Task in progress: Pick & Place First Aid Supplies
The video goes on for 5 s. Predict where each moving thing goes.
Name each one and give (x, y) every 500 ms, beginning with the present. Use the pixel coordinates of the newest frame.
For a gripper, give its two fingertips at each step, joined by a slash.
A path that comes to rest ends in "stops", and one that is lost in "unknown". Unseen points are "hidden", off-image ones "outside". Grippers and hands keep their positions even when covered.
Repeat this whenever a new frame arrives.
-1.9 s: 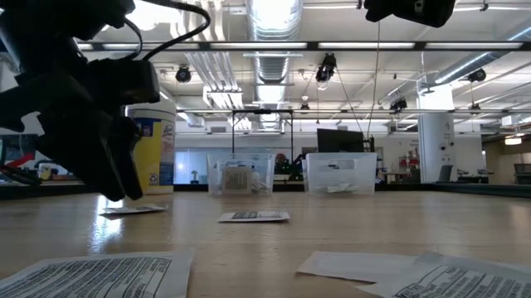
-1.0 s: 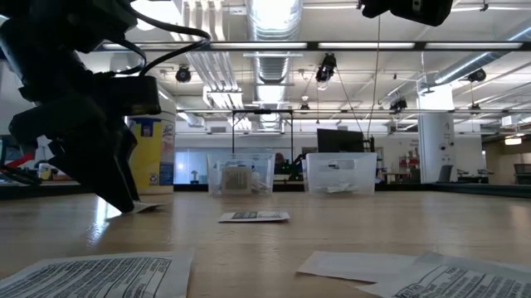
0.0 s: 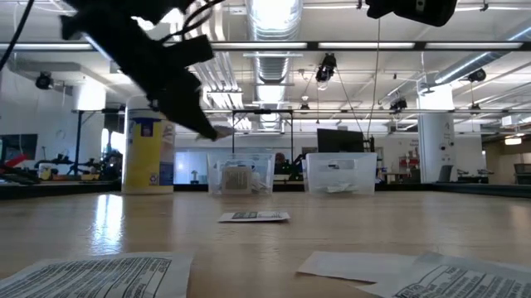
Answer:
small white printed packet: (216, 132) (241, 113) (242, 133) (255, 168) (258, 175) stops
robot's left gripper: (211, 136)/(212, 138) (237, 116)/(240, 117) (238, 135)/(241, 135) (235, 135)/(245, 135) (241, 125)/(250, 122) (231, 111)/(233, 107) (210, 96)/(200, 86) (171, 102)/(150, 87) (142, 120)/(116, 105) (149, 112)/(125, 93) (149, 112)/(125, 93)
robot's right gripper: (373, 6)/(373, 14) outside/(386, 5) (408, 1)/(408, 10) (443, 5)/(443, 15) outside outside outside outside outside outside outside

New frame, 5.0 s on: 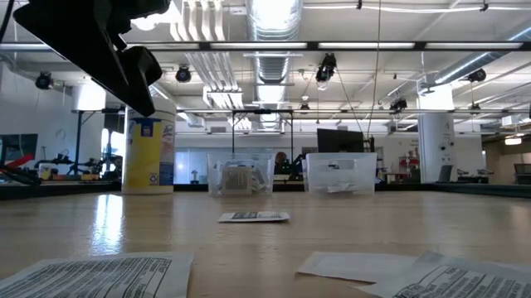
small white printed packet: hidden hidden hidden hidden hidden hidden (258, 90) (240, 121) (237, 161) hidden hidden
robot's left gripper: (149, 112)/(125, 93) (151, 110)/(127, 90) (151, 110)/(127, 90) (149, 120)/(127, 108) (128, 156)/(108, 153) (111, 165)/(83, 165) (109, 163)/(79, 163) (116, 158)/(88, 157) (117, 157)/(90, 156) (122, 152)/(95, 148) (155, 116)/(131, 102)
robot's right gripper: outside outside outside outside (463, 133)/(460, 133) (295, 99)/(295, 100) (249, 84)/(250, 85) (232, 118)/(233, 118) (237, 137)/(241, 137) (242, 119)/(253, 120) (280, 104)/(287, 102)

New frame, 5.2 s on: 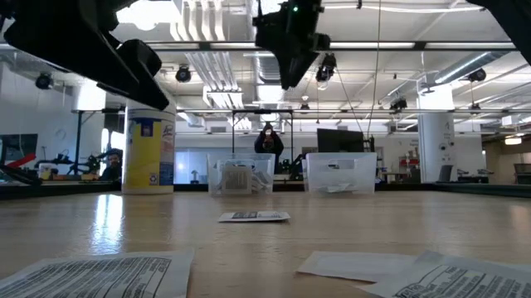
small white printed packet: (254, 217) (254, 217) (254, 217) (254, 217) (254, 217) (253, 214) (251, 207) (247, 192) (250, 152) (246, 123) (239, 124)
robot's left gripper: (162, 107)/(136, 93) (196, 71)/(172, 54) (227, 84)/(211, 76) (243, 140)/(226, 145) (247, 193)/(231, 211) (242, 217)/(228, 228) (236, 218)/(227, 225) (234, 195)/(229, 198) (240, 146)/(239, 147) (240, 116)/(240, 116) (231, 117)/(231, 118)
robot's right gripper: (286, 90)/(293, 88) (317, 47)/(324, 48) (359, 42)/(366, 45) (387, 43)/(393, 47) (406, 57)/(413, 61) (401, 54)/(406, 58) (399, 52)/(404, 56) (399, 51)/(404, 55) (404, 47)/(407, 51) (411, 30)/(414, 37) (411, 14)/(413, 22)

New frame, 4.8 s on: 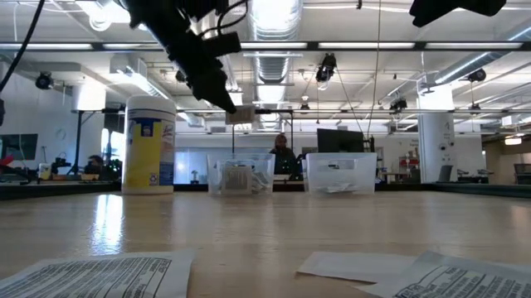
small white printed packet: (241, 115) (236, 137) (228, 152) (224, 172) (222, 180) stops
small white printed packet: (100, 280) (100, 280) (100, 280) (100, 280) (100, 280) (100, 280) (100, 280) (100, 280) (105, 276) (113, 269) (158, 232)
robot's left gripper: (234, 110)/(234, 110) (231, 131)/(231, 131) (234, 140)/(235, 141) (225, 139)/(227, 142) (226, 118)/(221, 120) (178, 75)/(148, 64) outside (182, 72)/(59, 22) (126, 194)/(48, 195) (120, 280)/(117, 281) (171, 248)/(171, 249)
robot's right gripper: (413, 17)/(416, 25) (405, 22)/(408, 29) outside/(384, 9) outside outside outside outside outside stops

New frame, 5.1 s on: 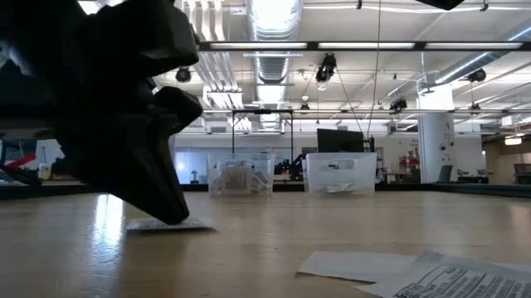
small white printed packet: (169, 223) (165, 213) (165, 213) (165, 213) (165, 213) (165, 213) (165, 213) (167, 212) (170, 210) (174, 207) (177, 206)
robot's left gripper: (174, 233)/(173, 233) (172, 209)/(172, 209) (161, 171)/(161, 171) (159, 165)/(151, 170) (137, 167)/(102, 175) (145, 168)/(109, 183) (154, 180)/(121, 198) (153, 201)/(122, 219) (158, 213)/(138, 226) (145, 226)/(140, 230) (148, 222)/(148, 222)

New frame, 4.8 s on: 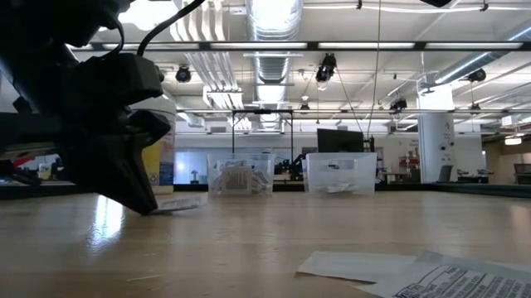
small white printed packet: (177, 204) (178, 208) (178, 209) (178, 209) (178, 209) (178, 209) (182, 207) (186, 205) (202, 175) (222, 139) (237, 110)
robot's left gripper: (144, 227)/(144, 227) (151, 202)/(151, 202) (151, 197)/(151, 197) (171, 183)/(155, 193) (166, 198)/(141, 209) (167, 204)/(138, 207) (179, 213)/(151, 220) (172, 225)/(155, 230) (175, 216)/(172, 217) (203, 162)/(203, 162) (228, 114)/(228, 114)
robot's right gripper: outside outside (338, 17)/(342, 28) outside (348, 28)/(350, 34) (351, 33)/(354, 39) (350, 32)/(353, 38) (350, 32)/(353, 38) (350, 32)/(353, 38) (354, 26)/(356, 32) (364, 26)/(367, 33)

